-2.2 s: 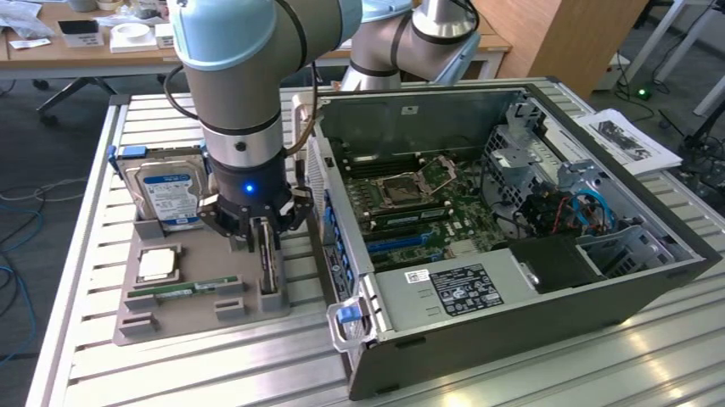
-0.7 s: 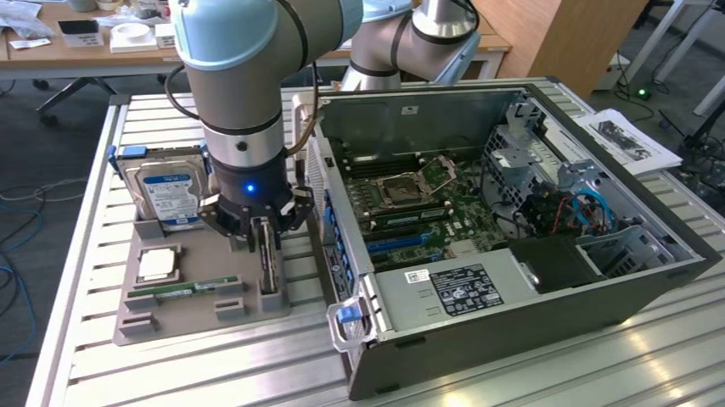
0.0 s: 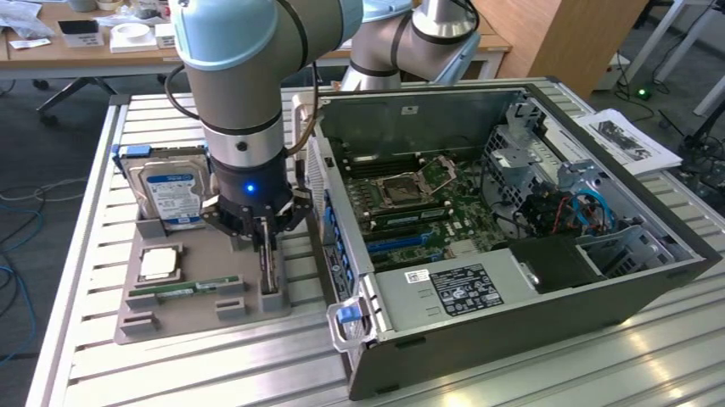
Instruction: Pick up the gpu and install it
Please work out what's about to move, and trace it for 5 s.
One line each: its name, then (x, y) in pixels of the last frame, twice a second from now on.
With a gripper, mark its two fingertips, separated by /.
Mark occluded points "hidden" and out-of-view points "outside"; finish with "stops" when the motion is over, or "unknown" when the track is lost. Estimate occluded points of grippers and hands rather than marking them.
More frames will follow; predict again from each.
graphics card: (266, 257) (266, 257) (266, 257) (267, 257) (267, 256) (267, 254) (266, 250) (265, 245) (263, 238) (262, 229) (260, 221)
gripper: (274, 244)/(261, 246) (274, 244)/(261, 246) (274, 244)/(261, 246) (273, 244)/(261, 246) (273, 244)/(261, 246) (273, 243)/(261, 244) (273, 238)/(260, 240) (272, 232)/(259, 234) (271, 226)/(258, 227) (270, 218)/(257, 220) (269, 210)/(255, 212)

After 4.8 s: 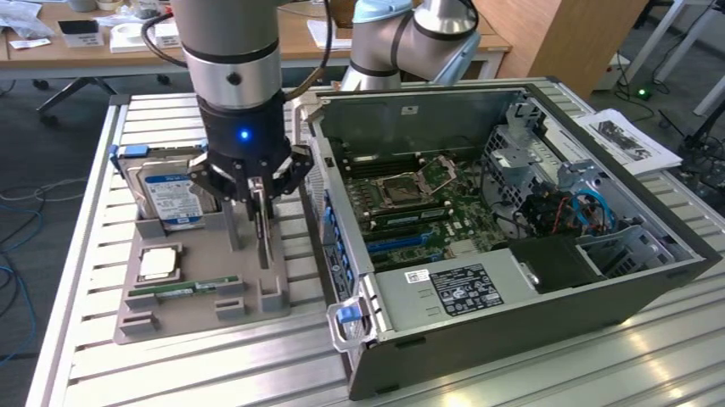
graphics card: (261, 224) (260, 216) (259, 209) (258, 201) (258, 194) (257, 187) (256, 181) (253, 159) (251, 144) (251, 140) (251, 137)
gripper: (270, 213)/(256, 215) (269, 206)/(255, 207) (268, 199)/(254, 200) (267, 192)/(252, 193) (266, 185)/(251, 186) (266, 180)/(250, 181) (265, 174)/(250, 175) (264, 165)/(248, 166) (261, 138)/(244, 139) (260, 131)/(243, 132) (260, 131)/(243, 132)

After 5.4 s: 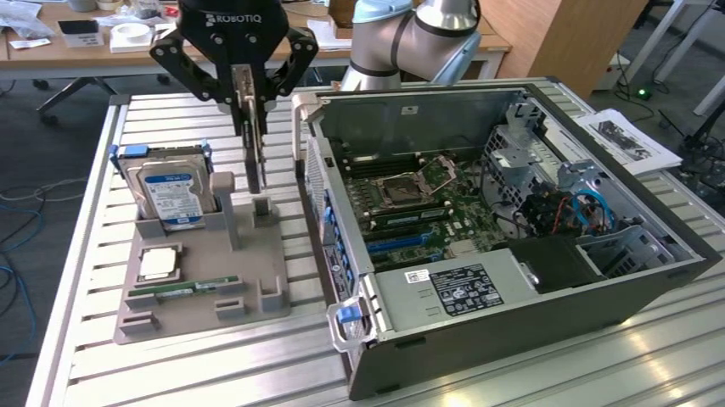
graphics card: (250, 133) (259, 133) (268, 132) (277, 131) (289, 130) (301, 129) (314, 128) (327, 127) (340, 126) (356, 124) (372, 123)
gripper: (261, 131)/(244, 132) (267, 130)/(250, 132) (275, 130)/(258, 131) (284, 129)/(267, 130) (294, 128)/(278, 129) (305, 127)/(289, 128) (317, 126)/(301, 127) (331, 125)/(315, 126) (345, 123)/(329, 124) (358, 122)/(343, 123) (372, 121)/(358, 122)

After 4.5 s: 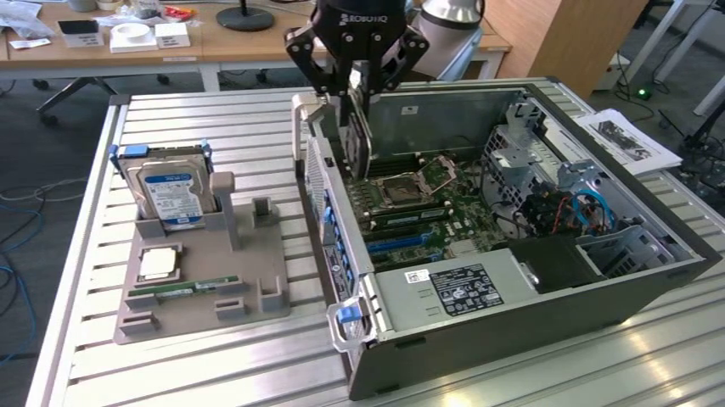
graphics card: (356, 124) (372, 123) (387, 122) (401, 121) (416, 120) (431, 119) (445, 118) (459, 116) (471, 116) (484, 115) (497, 114)
gripper: (358, 122)/(343, 123) (372, 121)/(358, 122) (386, 119)/(371, 120) (400, 118)/(385, 119) (414, 117)/(400, 118) (428, 115)/(414, 116) (444, 114)/(431, 115) (459, 112)/(446, 113) (473, 111)/(460, 112) (487, 109)/(474, 110) (500, 108)/(488, 109)

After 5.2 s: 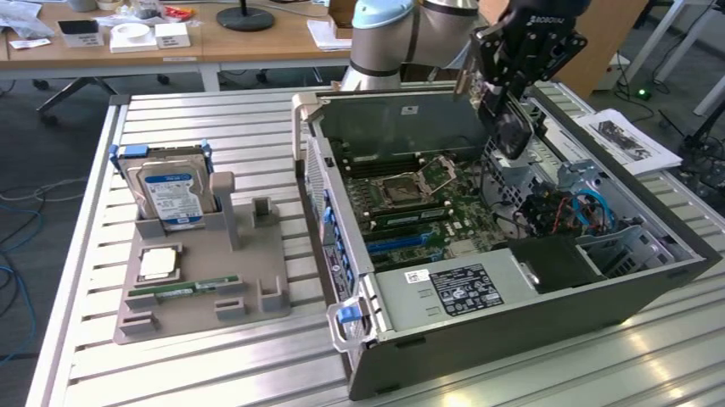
graphics card: (502, 114) (511, 113) (520, 113) (529, 112) stops
gripper: (505, 108)/(493, 108) (515, 107)/(503, 107) (525, 106)/(513, 107) (534, 105)/(522, 106) stops

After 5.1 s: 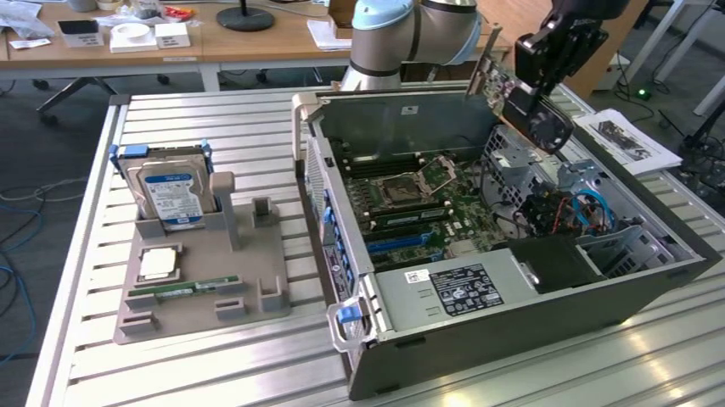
graphics card: (528, 107) (526, 106) (523, 106) (521, 106) (520, 106) (519, 107) (517, 108) (516, 108) stops

